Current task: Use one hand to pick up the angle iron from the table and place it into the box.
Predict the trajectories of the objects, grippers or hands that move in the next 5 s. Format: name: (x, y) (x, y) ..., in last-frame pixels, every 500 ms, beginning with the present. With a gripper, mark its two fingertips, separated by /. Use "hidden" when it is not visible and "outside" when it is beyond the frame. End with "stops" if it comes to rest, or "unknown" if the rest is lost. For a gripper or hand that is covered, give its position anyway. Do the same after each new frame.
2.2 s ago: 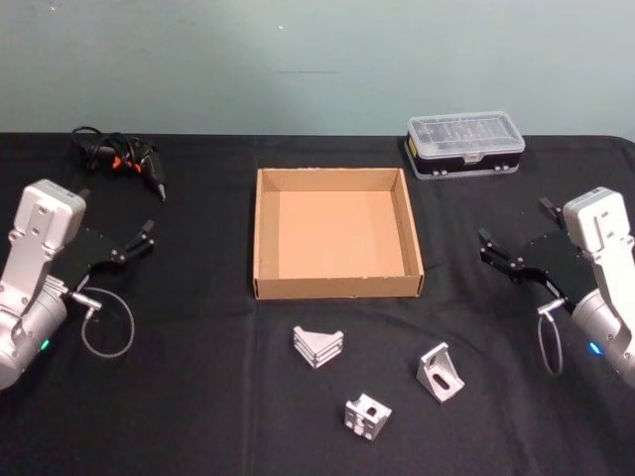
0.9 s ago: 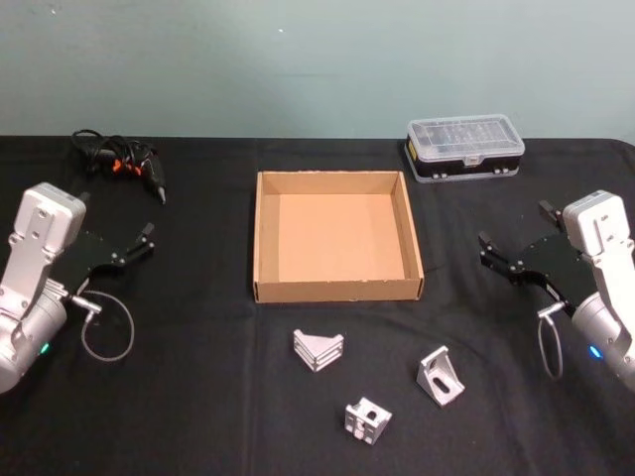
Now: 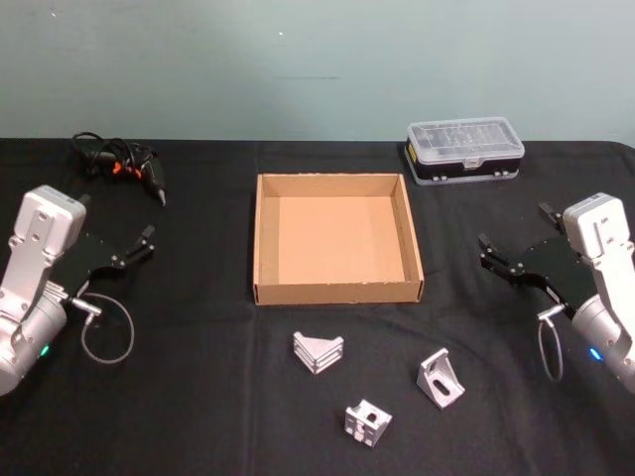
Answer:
robot's right gripper: (485, 236)/(541, 206) (489, 231)/(548, 203) (493, 244)/(550, 215) (467, 305)/(516, 271) (450, 360)/(495, 323) (432, 382)/(476, 345) (427, 385)/(471, 348) (420, 385)/(463, 347) (411, 384)/(453, 345) (414, 380)/(445, 350) (421, 376)/(440, 357)

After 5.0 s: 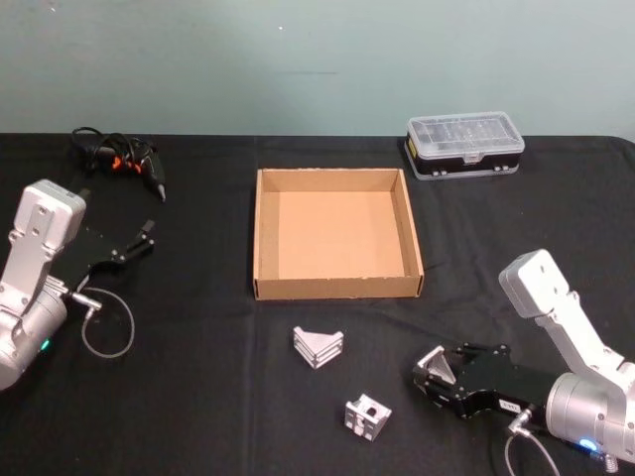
silver angle bracket: (438, 370) (433, 322) (427, 250) (393, 223) (375, 217) (371, 224) (371, 234) (371, 244) stops
robot's right gripper: (421, 376)/(440, 357) (422, 335)/(442, 316) (410, 249)/(432, 229) (376, 221)/(397, 203) (359, 220)/(378, 204) (355, 228)/(373, 213) (355, 235)/(375, 218) (357, 229)/(397, 199) (369, 223)/(414, 184) (379, 265)/(422, 215) (374, 317)/(413, 260)

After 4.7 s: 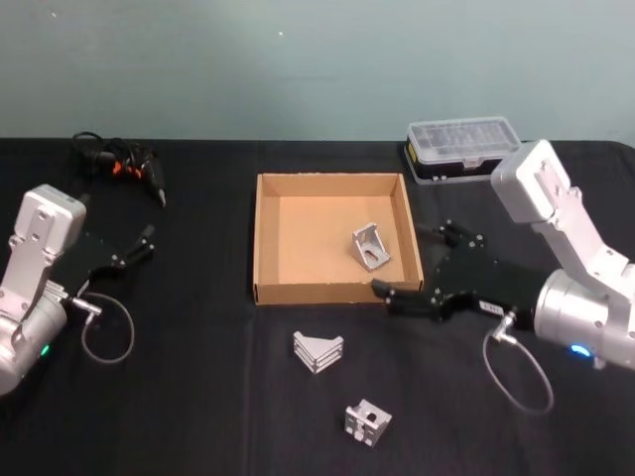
silver angle bracket: (368, 418) (368, 418) (368, 418) (368, 418) (368, 419) (367, 421) (366, 422) (366, 412) (376, 339) (368, 250) (334, 224)
robot's right gripper: (379, 284)/(420, 231) (369, 359)/(404, 301) (352, 426)/(383, 365) (350, 442)/(380, 381) (346, 450)/(375, 388) (348, 447)/(369, 401) (355, 434)/(363, 417) (356, 428)/(359, 421) (373, 348)/(376, 342) (363, 255)/(367, 249) (322, 227)/(326, 223)

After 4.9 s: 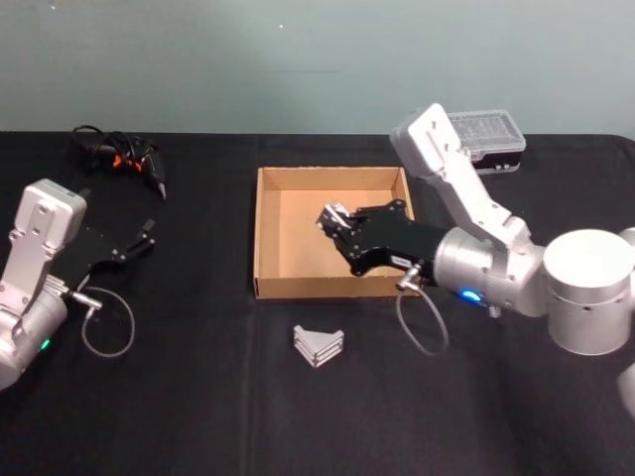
silver angle bracket: (336, 221) (323, 235) (313, 247) (317, 254) (319, 264) stops
robot's right gripper: (328, 228)/(332, 223) (313, 234)/(317, 230) (302, 252)/(306, 248) (308, 253)/(312, 249) (307, 253)/(322, 238) (306, 245)/(341, 212) (318, 228)/(364, 191) (339, 254)/(387, 211) (345, 335)/(387, 282) (336, 375)/(375, 324) (312, 372)/(353, 325)

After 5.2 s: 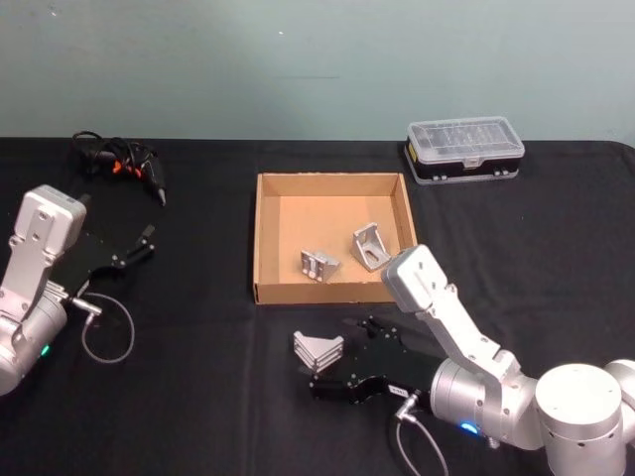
silver angle bracket: (319, 348) (319, 348) (318, 348) (317, 346) (315, 343) (338, 284) (342, 234) (341, 186) (328, 192) (322, 205) (324, 222)
robot's right gripper: (306, 371)/(347, 324) (300, 367)/(341, 322) (299, 366)/(339, 323) (305, 358)/(327, 334) (303, 353)/(324, 330) (321, 301)/(344, 276) (356, 204)/(382, 185) (328, 189)/(352, 172) (313, 197)/(334, 181) (311, 211)/(332, 196) (310, 223)/(330, 207)

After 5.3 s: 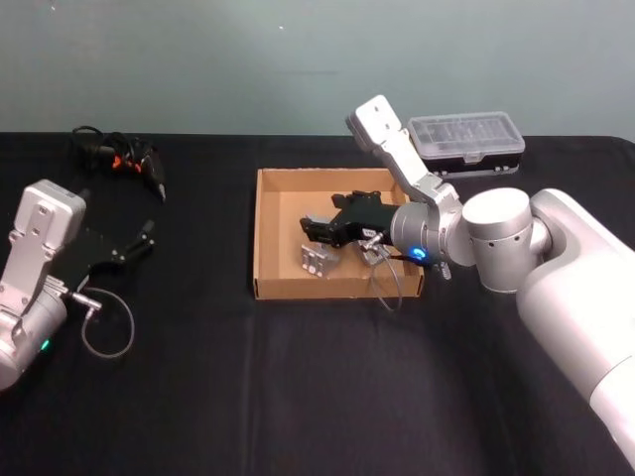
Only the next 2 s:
robot's right gripper: (307, 226)/(334, 204) (309, 203)/(352, 171) (336, 181)/(386, 145) (429, 191)/(488, 158) (471, 212)/(532, 181)

